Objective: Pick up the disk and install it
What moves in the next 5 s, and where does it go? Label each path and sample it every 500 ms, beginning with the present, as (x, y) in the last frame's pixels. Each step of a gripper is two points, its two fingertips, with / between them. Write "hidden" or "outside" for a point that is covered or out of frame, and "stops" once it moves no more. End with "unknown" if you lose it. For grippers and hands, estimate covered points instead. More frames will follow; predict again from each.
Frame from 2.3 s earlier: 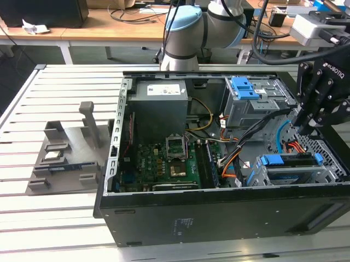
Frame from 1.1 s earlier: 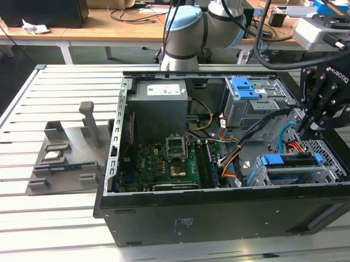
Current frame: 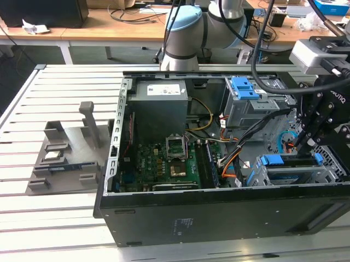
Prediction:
black Robotiq gripper: (296, 145)/(300, 153) (292, 148)/(297, 155) (290, 149)/(294, 156) stops

